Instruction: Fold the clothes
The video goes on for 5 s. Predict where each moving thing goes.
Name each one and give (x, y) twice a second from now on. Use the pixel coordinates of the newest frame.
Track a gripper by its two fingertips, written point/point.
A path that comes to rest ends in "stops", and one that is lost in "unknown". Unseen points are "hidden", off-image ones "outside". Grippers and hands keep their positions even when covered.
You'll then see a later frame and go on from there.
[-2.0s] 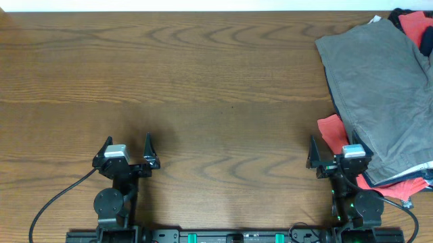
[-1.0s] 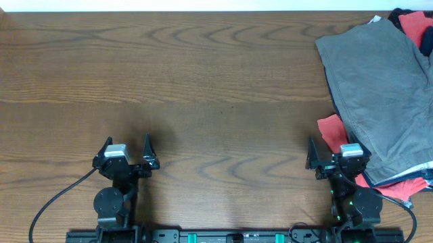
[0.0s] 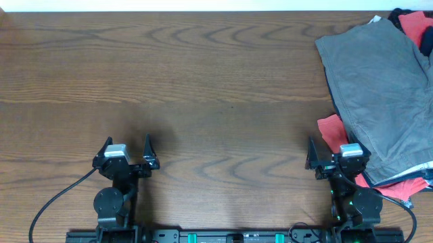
gray shorts: (386, 99) (386, 99) (386, 99) (386, 99) (386, 99) (386, 99) (386, 99) (386, 99) (386, 99) (386, 98) (377, 99)
robot's right gripper: (310, 138)/(347, 133) (313, 137)/(350, 136) (323, 119)/(361, 119) (339, 121)/(365, 122) (346, 130)/(355, 130) (352, 125)/(357, 126) (353, 122)/(361, 123) (350, 121)/(360, 122) (343, 122)/(353, 123) (350, 122)/(350, 122) (335, 99)/(335, 99)

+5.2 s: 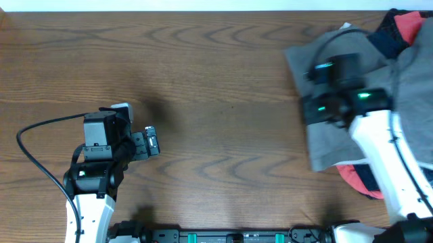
gray shorts: (371, 100) (321, 107) (318, 108) (317, 108) (317, 109) (265, 109) (224, 107) (200, 105) stops
robot's left gripper: (121, 137)/(155, 133) (122, 137)/(155, 133) (152, 137)/(179, 132) (206, 153)/(232, 147) (251, 169)/(256, 168) (186, 141)/(186, 141) (94, 96)/(117, 80) (145, 153)/(171, 134) (167, 190)/(188, 164) (173, 199)/(188, 171) (177, 198)/(189, 176)
robot's right gripper: (298, 111)/(298, 111) (214, 122)/(218, 120) (269, 104)/(303, 100) (311, 109)/(347, 114) (316, 111)/(353, 116) (322, 112)/(358, 119) (320, 114)/(356, 121) (318, 114)/(353, 121) stops

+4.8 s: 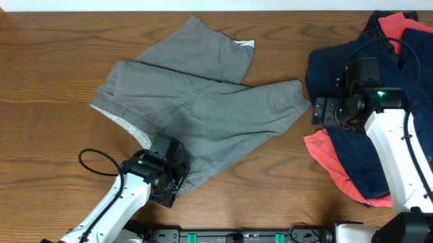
gray shorts: (197, 105) (197, 105) (197, 105) (195, 107) (190, 112) (186, 115) (193, 112) (218, 119) (233, 122) (224, 120) (219, 120)
robot's left gripper: (174, 196)/(185, 175) (181, 201)/(193, 179) (182, 187)/(182, 186) (174, 185)/(174, 184) (154, 189)/(155, 189) (151, 197)/(152, 196) (150, 188)/(151, 187) (148, 179)/(148, 179) (146, 155)/(146, 154) (142, 139)/(142, 138) (137, 138)/(137, 137)
robot's right gripper: (316, 116)/(351, 123) (316, 116)/(351, 123) (316, 118)/(351, 124) (314, 121)/(349, 128) (285, 140)/(313, 147) (277, 139)/(293, 143) (302, 142)/(302, 142) (338, 125)/(338, 125) (335, 74)/(335, 74) (289, 52)/(289, 52) (265, 54)/(269, 54)

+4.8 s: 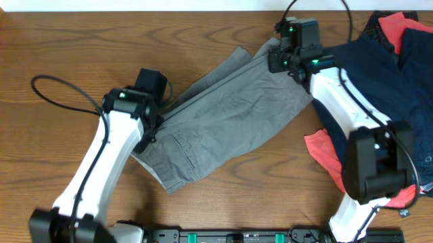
gray shorts: (221, 119) (217, 121) (215, 122) (214, 122) (215, 121) (219, 120) (221, 122) (223, 122) (218, 130) (203, 135) (202, 137)
robot's left gripper: (139, 137)/(140, 136) (134, 141)/(134, 140) (119, 150)/(123, 142) (114, 174)/(134, 148) (130, 180)/(150, 156) (134, 160)/(150, 144) (137, 160)/(159, 143) (156, 156)/(159, 154) (151, 157)/(151, 156) (151, 128)/(152, 128) (152, 125)/(153, 125)
robot's right gripper: (272, 52)/(273, 52) (262, 52)/(269, 50) (258, 61)/(275, 58) (255, 67)/(279, 63) (266, 84)/(292, 80) (277, 109)/(301, 108) (272, 88)/(299, 88) (243, 107)/(267, 101) (228, 133)/(231, 132) (177, 155)/(181, 152) (231, 111)/(240, 107)

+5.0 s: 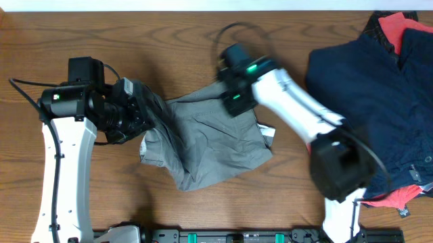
gray shorts: (202, 137) (215, 138) (221, 138) (222, 139) (222, 139) (221, 140) (221, 140) (221, 141) (174, 111) (125, 90) (100, 95)
robot's left gripper: (152, 125)/(153, 125) (192, 121)/(193, 120) (229, 125)/(243, 125) (186, 91)/(206, 88) (184, 118)/(203, 115) (172, 153)/(191, 151) (177, 108)/(207, 108) (181, 115)/(207, 119) (187, 115)/(188, 115) (82, 93)/(83, 92) (58, 116)/(72, 89)
robot's right gripper: (231, 111)/(240, 107) (256, 133)/(263, 130) (258, 136)/(268, 133) (259, 94)/(273, 91) (237, 166)/(249, 160) (255, 120)/(272, 117) (256, 121)/(276, 117) (257, 123)/(278, 120) (263, 119)/(285, 116) (281, 101)/(305, 99) (281, 102)/(308, 100)

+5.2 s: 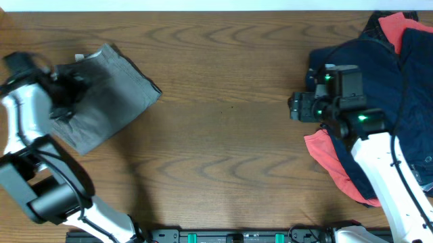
robot's left gripper: (79, 108)/(97, 83) (136, 144)/(167, 133) (125, 142)/(159, 133) (107, 157)/(145, 153) (106, 157)/(145, 155) (106, 158)/(145, 155) (106, 158)/(145, 155) (106, 158)/(145, 155) (108, 158)/(145, 153) (117, 140)/(150, 135) (117, 139)/(150, 136)
robot's right gripper: (290, 101)/(318, 102) (291, 128)/(322, 131) (313, 121)/(349, 123) (313, 144)/(350, 145) (316, 150)/(353, 152) (312, 137)/(352, 129) (304, 140)/(341, 131) stops

